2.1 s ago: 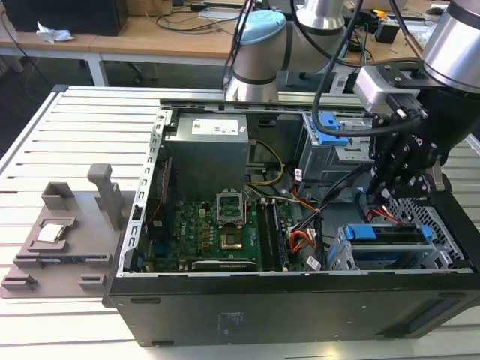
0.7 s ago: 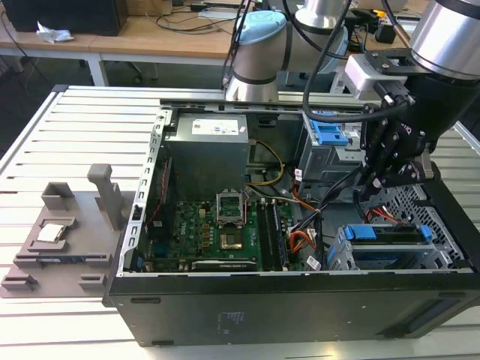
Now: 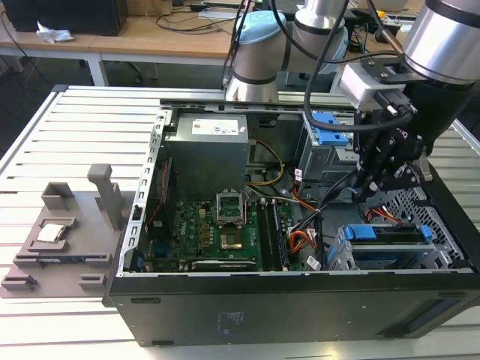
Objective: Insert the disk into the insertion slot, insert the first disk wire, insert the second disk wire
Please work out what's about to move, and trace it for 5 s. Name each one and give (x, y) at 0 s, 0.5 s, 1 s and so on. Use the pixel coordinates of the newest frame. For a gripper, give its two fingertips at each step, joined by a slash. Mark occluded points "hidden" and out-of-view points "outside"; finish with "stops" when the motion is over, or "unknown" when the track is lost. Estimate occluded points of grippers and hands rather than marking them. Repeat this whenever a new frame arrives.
blue SATA cable connector: (354, 191) (352, 194) (350, 196) (349, 197) (346, 200) (344, 203) (343, 207) stops
gripper: (361, 186)/(366, 194) (359, 190)/(364, 197) (357, 195)/(363, 202) (357, 197)/(362, 205) (356, 201)/(361, 208) (358, 204)/(358, 205) (358, 204)/(358, 204) (363, 194)/(363, 194) (362, 193)/(362, 194) (358, 190)/(366, 202) (363, 207)/(371, 220)

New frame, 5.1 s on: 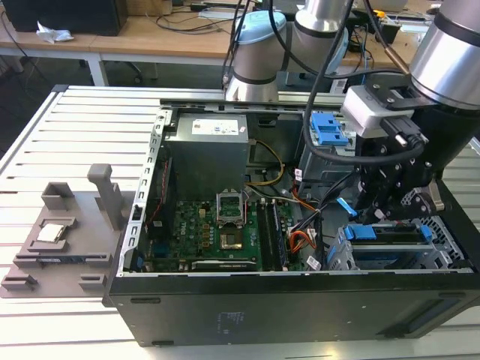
blue SATA cable connector: (347, 207) (346, 207) (345, 208) (345, 208) (345, 208) (344, 208) (339, 209) (335, 209) (332, 206) (330, 204) (335, 206)
gripper: (362, 208)/(370, 220) (354, 206)/(362, 218) (348, 207)/(356, 220) (347, 205)/(355, 218) (345, 201)/(352, 213) (344, 202)/(352, 214) (348, 207)/(348, 209) (348, 208)/(348, 208) (343, 201)/(353, 216) (338, 200)/(348, 216) (337, 200)/(346, 215)

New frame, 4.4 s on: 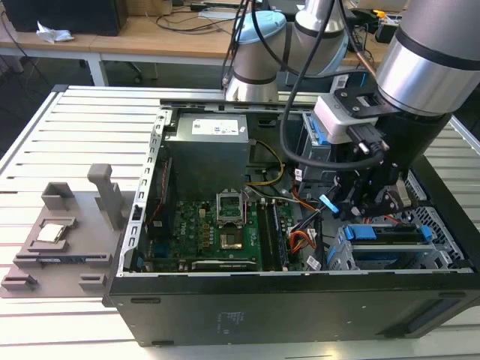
blue SATA cable connector: (329, 204) (334, 206) (339, 207) (343, 209) stops
gripper: (339, 200)/(349, 216) (336, 200)/(346, 215) (339, 193)/(349, 209) (339, 199)/(349, 215) (348, 202)/(359, 218) (361, 202)/(373, 217) (349, 202)/(360, 218) (343, 199)/(353, 215) (344, 202)/(354, 219) stops

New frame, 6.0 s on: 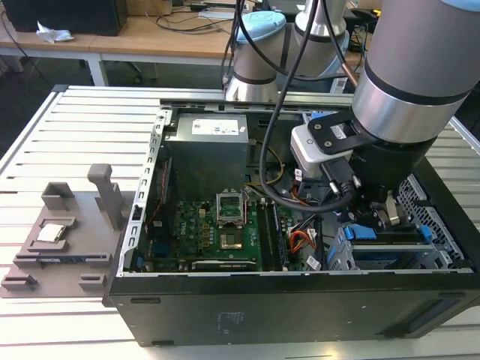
blue SATA cable connector: (345, 212) (347, 209) (350, 206) (352, 203) (354, 200) (360, 203) (366, 206) hidden hidden hidden hidden
gripper: (344, 208)/(350, 219) (346, 212)/(347, 214) (350, 205)/(351, 207) (358, 196)/(359, 198) (369, 197)/(370, 198) (377, 200)/(379, 202) (382, 205)/(384, 207) (391, 215)/(393, 217) (402, 222)/(403, 224) (409, 228)/(410, 230) (412, 232)/(413, 234)

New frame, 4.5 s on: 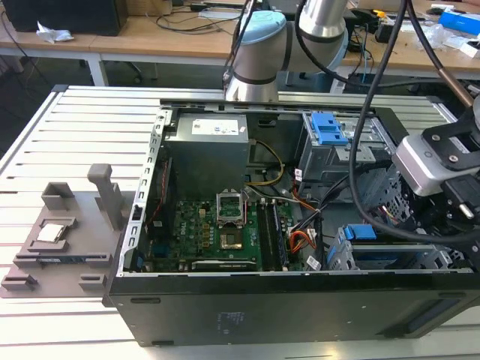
gripper: (409, 228)/(410, 230) (412, 232)/(413, 234) (416, 234)/(417, 236) (420, 236)/(421, 238) (420, 236)/(421, 238) (421, 231)/(425, 238) (415, 227)/(419, 235) (395, 222)/(398, 229) (394, 219)/(398, 226) (391, 216)/(395, 223) (387, 213)/(391, 221)

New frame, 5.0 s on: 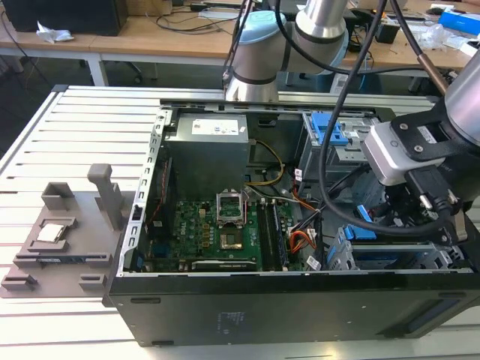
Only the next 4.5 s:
gripper: (387, 213)/(391, 221) (382, 210)/(386, 218) (379, 211)/(383, 218) (374, 206)/(384, 223) (370, 206)/(380, 223) (371, 207)/(380, 224) (367, 199)/(387, 232) (363, 196)/(386, 235) (359, 198)/(381, 236) (357, 201)/(378, 239)

